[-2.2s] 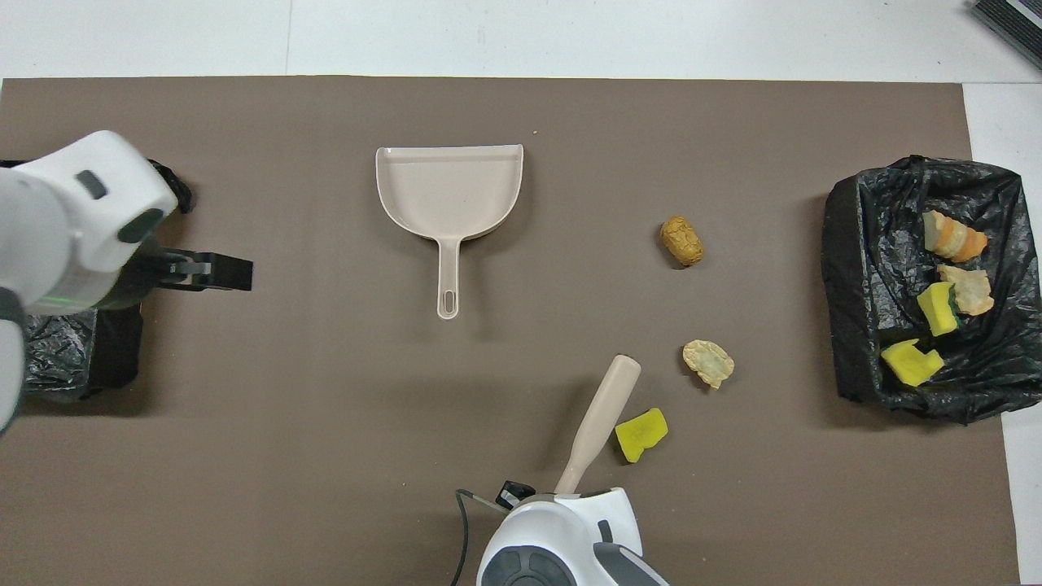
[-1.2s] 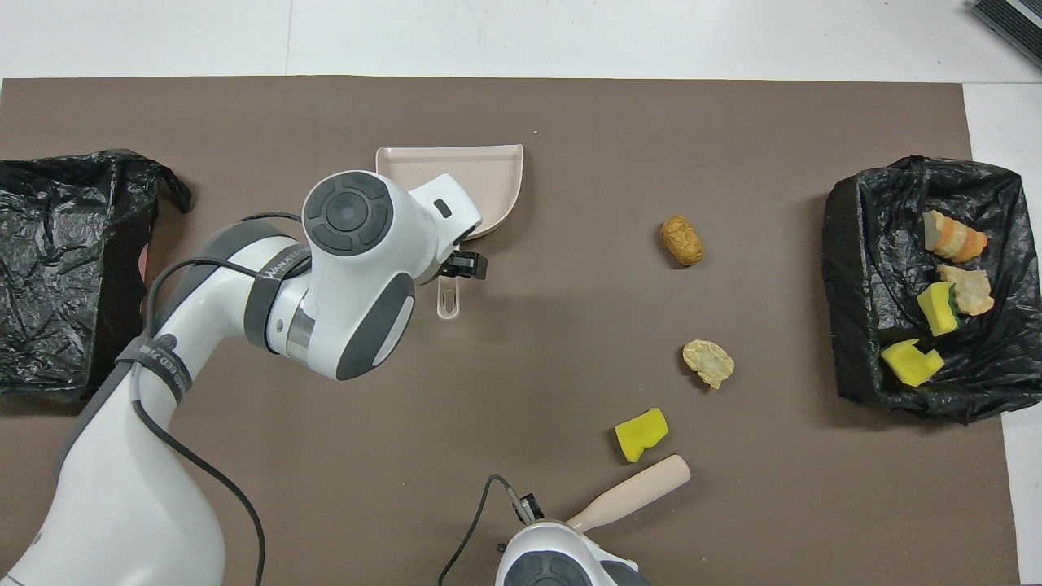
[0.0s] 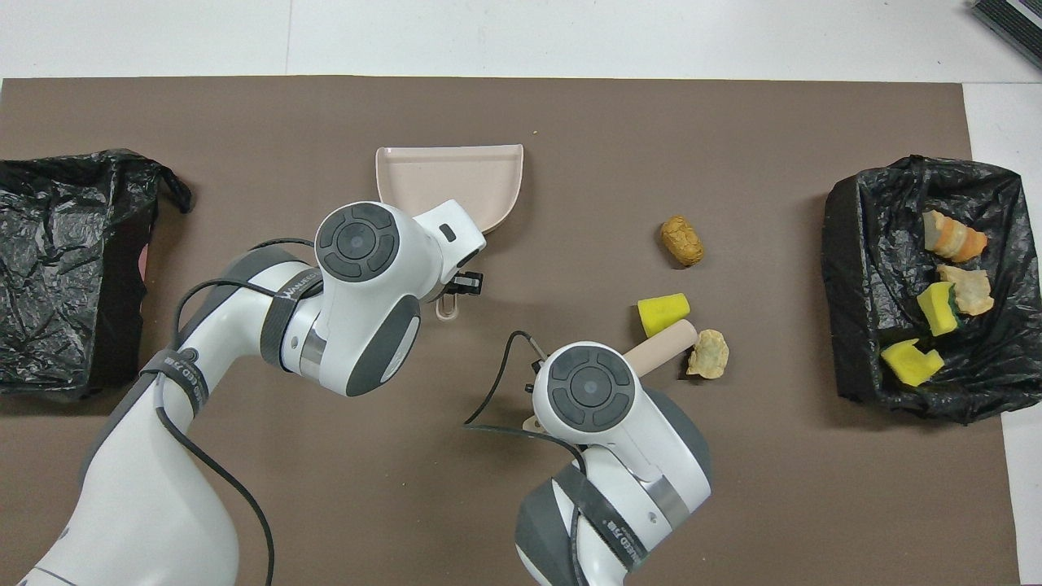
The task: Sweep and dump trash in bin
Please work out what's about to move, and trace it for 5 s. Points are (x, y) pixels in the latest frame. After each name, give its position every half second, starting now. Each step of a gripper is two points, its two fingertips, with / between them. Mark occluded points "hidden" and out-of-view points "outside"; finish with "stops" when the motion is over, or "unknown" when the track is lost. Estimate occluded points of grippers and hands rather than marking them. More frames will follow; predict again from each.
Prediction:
beige dustpan: (449, 208) (450, 201) (437, 219) (443, 284) (448, 305) (452, 309) (455, 311) (457, 311) (455, 307) (451, 298) (446, 288)
beige hand brush: (612, 376) (650, 371) (691, 392) (725, 422) (722, 424) (680, 411) (630, 395) (577, 390) (522, 407) (565, 372) (651, 315)
yellow sponge piece: (663, 313) (663, 325) (664, 326) (664, 326) (664, 326) (630, 316) (585, 304) (537, 294) (482, 288) (460, 277) (453, 264)
pale bread piece: (708, 353) (708, 353) hidden (708, 353) (706, 352) (665, 338) (613, 319) (557, 309) (493, 314) (470, 307) (465, 293)
robot's left gripper: (462, 284)/(422, 278) (432, 270)/(412, 264) (351, 269)/(338, 251) (354, 321)/(347, 301) (361, 342)/(355, 322) (367, 342)/(362, 322) (373, 352)/(367, 332) (372, 352)/(365, 332) (370, 351)/(362, 331) (368, 341)/(358, 322) (365, 335)/(355, 317)
robot's right gripper: (569, 415)/(560, 400) (613, 421)/(598, 408) (682, 444)/(665, 434) (724, 473)/(706, 465) (726, 479)/(707, 473) (712, 465)/(694, 461) (665, 431)/(647, 428) (573, 442)/(556, 440) (522, 473)/(503, 473) (546, 435)/(527, 435) (660, 363)/(640, 364)

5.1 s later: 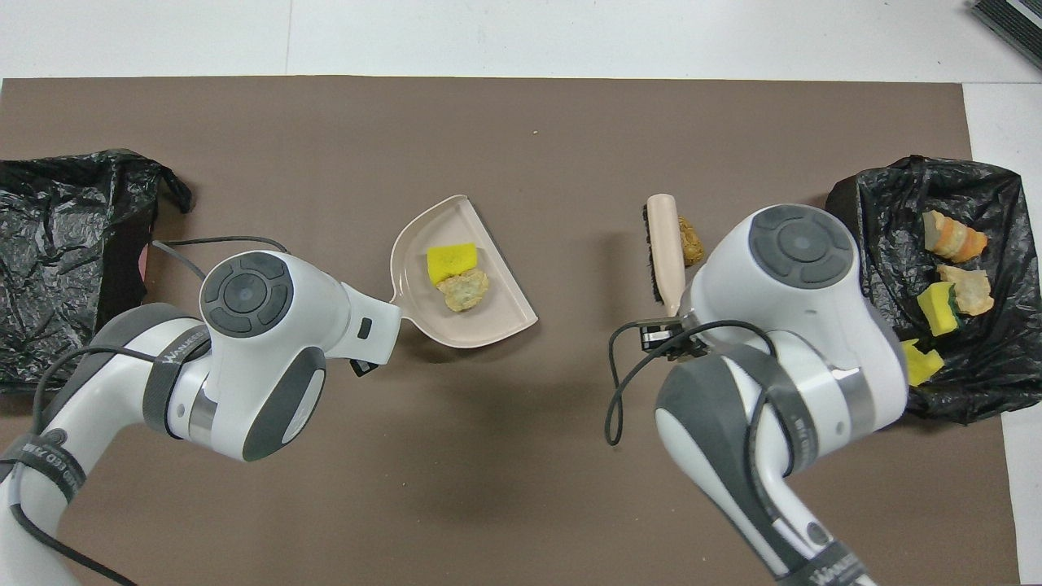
beige dustpan: (445, 285) (445, 285) (433, 281) (433, 280) (433, 280) (432, 280) (398, 265) (326, 223) (208, 199) (63, 233) (8, 308)
beige hand brush: (674, 300) (759, 283) (714, 292) (628, 319) (560, 343) (503, 372) (509, 358) (516, 410) (482, 469) (485, 480) (482, 480)
yellow sponge piece: (451, 260) (451, 260) (439, 258) (438, 257) (437, 256) (436, 255) (402, 241) (317, 200) (195, 173) (44, 203) hidden
pale bread piece: (464, 290) (464, 290) (452, 285) (453, 285) (453, 283) (451, 283) (421, 265) (344, 217) (230, 192) (75, 225) hidden
brown nugget: (681, 241) (681, 241) (667, 241) (591, 265) (526, 283) (465, 316) (440, 297) (373, 246) (265, 220) (101, 261) (0, 319)
robot's left gripper: (366, 336)/(356, 318) (365, 336)/(355, 318) (355, 335)/(344, 318) (358, 337)/(347, 320) (361, 339)/(349, 322) (362, 341)/(349, 325) (341, 333)/(326, 319) (276, 304)/(257, 293) (148, 298)/(125, 287) outside outside
robot's right gripper: (693, 352)/(674, 353) (782, 327)/(764, 330) (741, 327)/(725, 330) (647, 357)/(631, 360) (577, 390)/(561, 393) (523, 424)/(506, 428) (532, 411)/(514, 414) (527, 473)/(507, 473) (497, 537)/(478, 538) stops

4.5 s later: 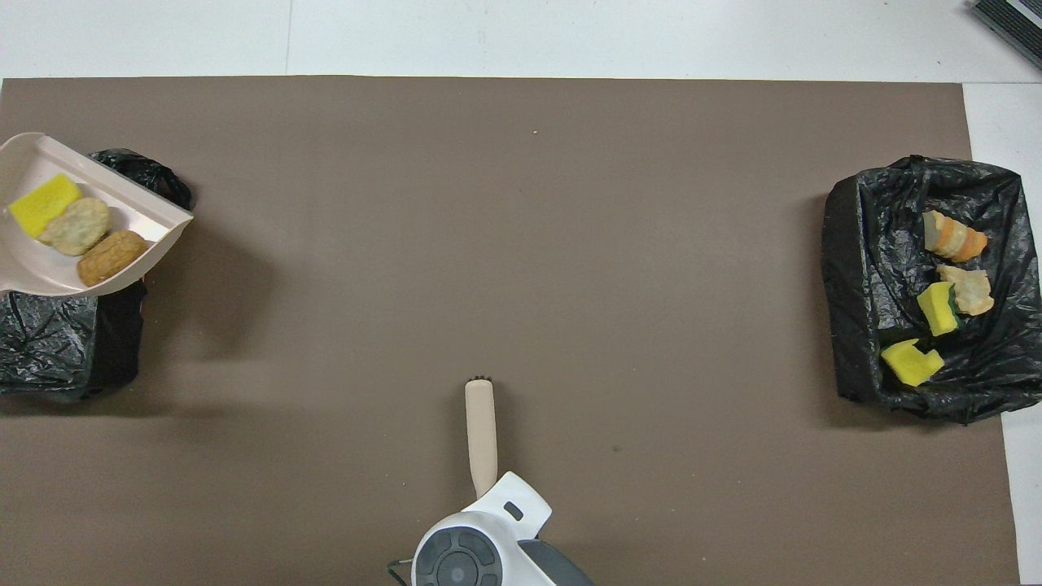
beige dustpan: (68, 226) (11, 302) (5, 327) hidden hidden hidden (66, 157) (201, 124) (367, 160) (476, 219) (491, 231)
yellow sponge piece: (44, 203) hidden hidden hidden (3, 260) (2, 243) (2, 243) (2, 243) hidden (2, 243) (2, 243)
pale bread piece: (75, 225) hidden hidden (75, 293) (75, 293) (75, 293) (75, 293) (75, 293) hidden (75, 293) (75, 293)
brown nugget: (111, 256) (6, 314) (10, 327) (23, 322) stops
robot's left gripper: outside outside outside outside outside outside outside (166, 209)/(138, 200) (374, 254)/(350, 252) (495, 313)/(474, 311) (489, 314)/(469, 313)
robot's right gripper: (500, 541)/(482, 542) (495, 535)/(478, 537) (496, 525)/(470, 527) (502, 487)/(439, 487) (584, 412)/(514, 403) (670, 356)/(594, 343) (819, 278)/(736, 269) (918, 249)/(824, 245) (966, 249)/(868, 241) (975, 263)/(876, 258) (957, 266)/(862, 260)

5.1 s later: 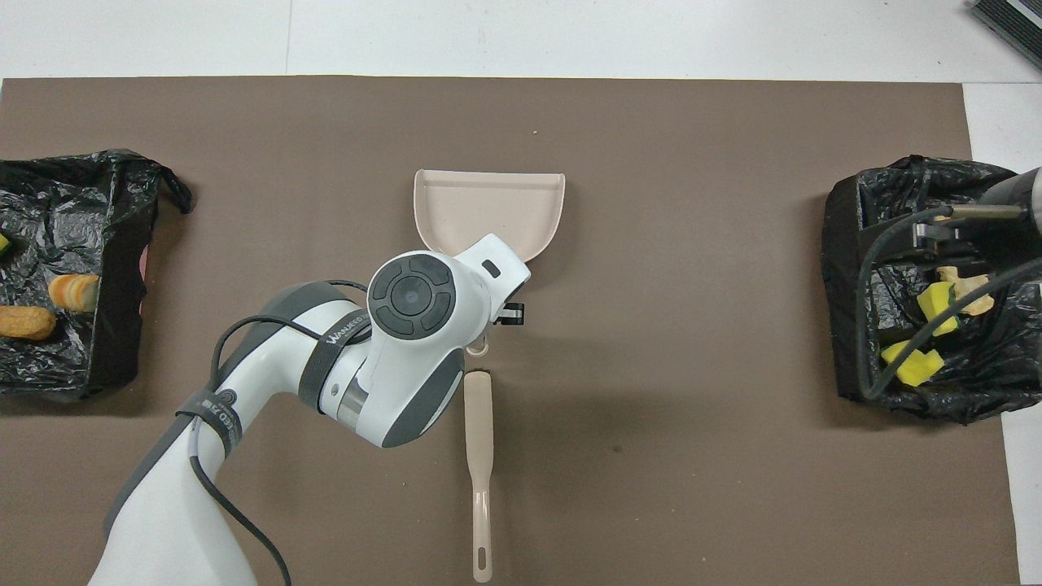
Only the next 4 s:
robot's left gripper: (491, 313)/(471, 312) (494, 315)/(471, 315) (490, 302)/(427, 303) (373, 285)/(299, 286) (239, 300)/(163, 298) (133, 312)/(48, 308) (96, 321)/(1, 315) (84, 325)/outside (81, 325)/outside

